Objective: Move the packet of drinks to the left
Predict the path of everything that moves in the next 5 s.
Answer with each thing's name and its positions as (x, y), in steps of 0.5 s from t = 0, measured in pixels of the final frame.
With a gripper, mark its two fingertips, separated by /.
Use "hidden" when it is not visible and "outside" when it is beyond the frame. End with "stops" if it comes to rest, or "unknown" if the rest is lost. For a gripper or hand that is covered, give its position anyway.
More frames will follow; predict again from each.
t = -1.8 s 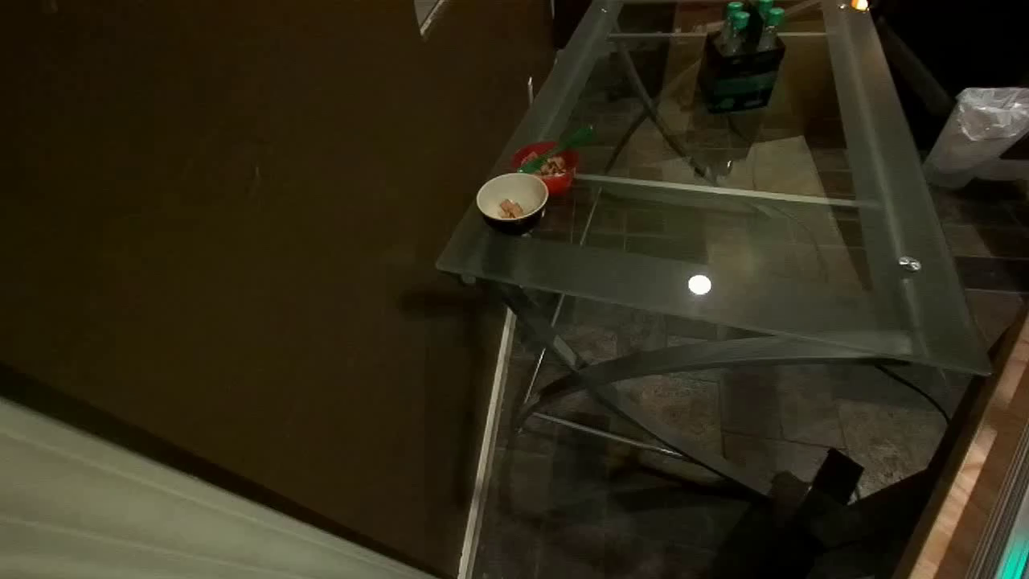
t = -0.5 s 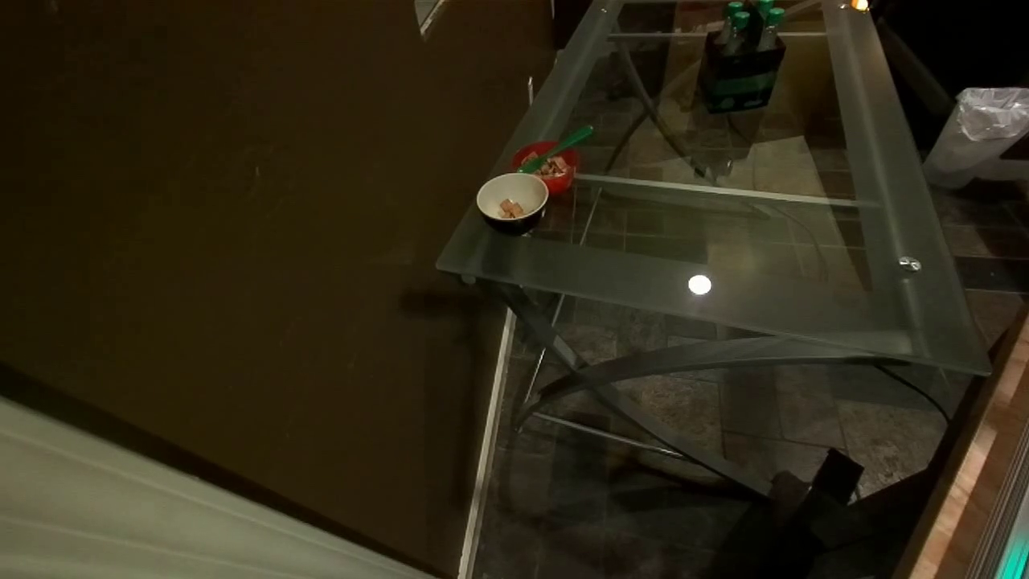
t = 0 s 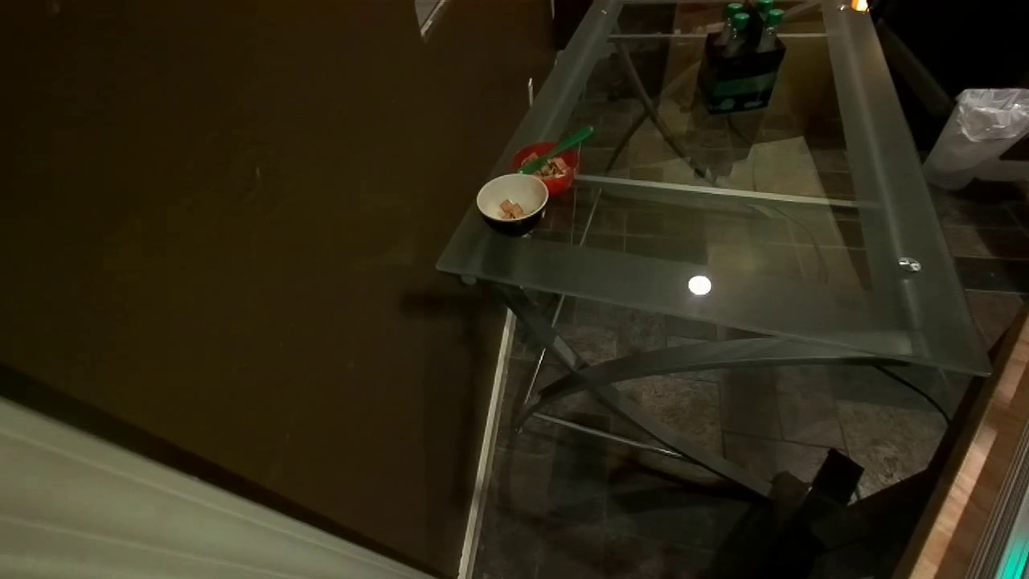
gripper: outside outside outside outside outside outside outside outside (771, 6)/(733, 4) (758, 15)/(741, 15) (755, 21)/(741, 21)

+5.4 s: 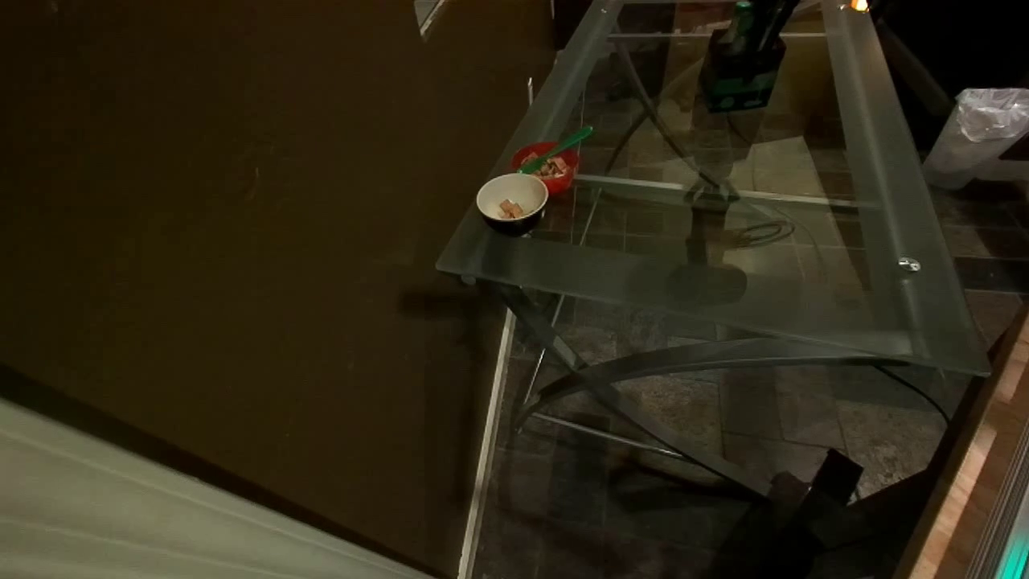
black and green four-pack of bottled drinks: (744, 58) (770, 68) stops
gripper: (754, 21)/(753, 22) (777, 14)/(774, 14) outside outside outside/(773, 2) outside/(766, 2) (818, 19)/(759, 24) (807, 27)/(759, 31) (791, 41)/(771, 42) (778, 44)/(777, 44) (778, 44)/(776, 44)

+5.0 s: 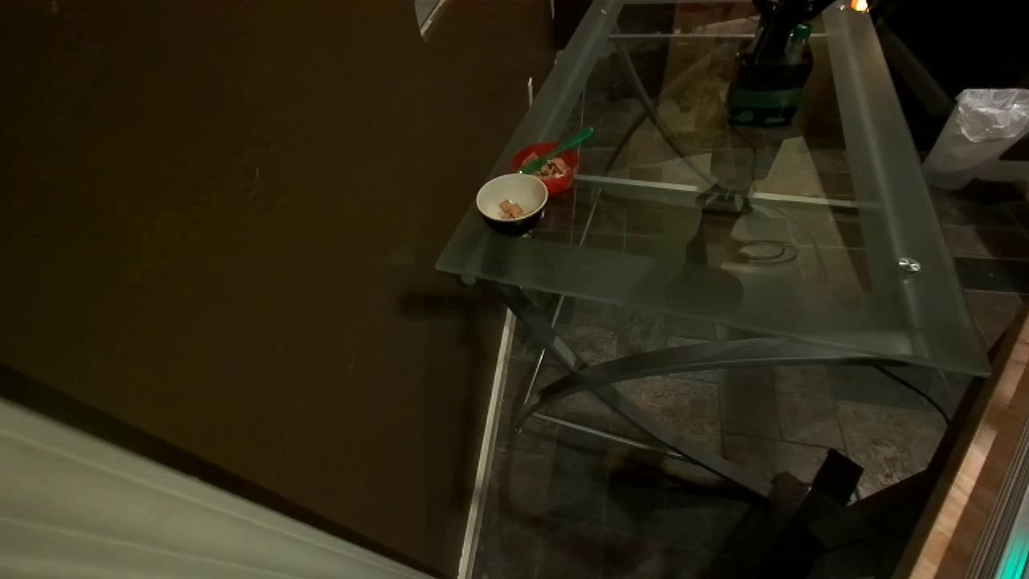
black and green four-pack of bottled drinks: (772, 72) (761, 74) (741, 85) (724, 102) (709, 115) (694, 125) (677, 140) (665, 156) (668, 160) stops
gripper: (778, 44)/(776, 44) (765, 45)/(763, 45) (744, 53)/(742, 54) (727, 70)/(725, 70) (711, 79)/(710, 79) (698, 88)/(696, 88) (682, 105)/(681, 105) (670, 121)/(669, 121) (671, 128)/(671, 129) (686, 112)/(679, 122) (737, 56)/(707, 73)

